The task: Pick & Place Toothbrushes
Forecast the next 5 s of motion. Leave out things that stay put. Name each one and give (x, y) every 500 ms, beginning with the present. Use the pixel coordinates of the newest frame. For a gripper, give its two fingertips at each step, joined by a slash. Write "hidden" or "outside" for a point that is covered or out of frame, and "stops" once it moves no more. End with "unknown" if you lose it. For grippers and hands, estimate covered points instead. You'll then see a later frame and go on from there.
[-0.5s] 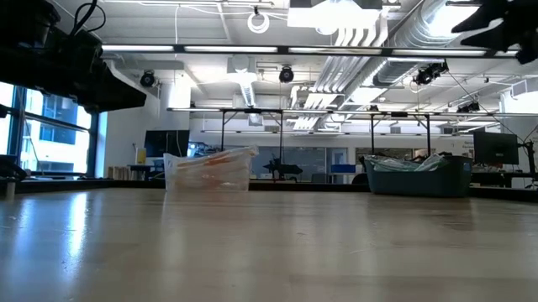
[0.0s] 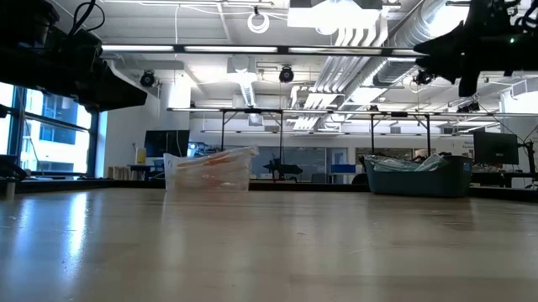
robot's right gripper: (414, 49)/(416, 61) (410, 60)/(408, 71) (409, 85)/(407, 93) stops

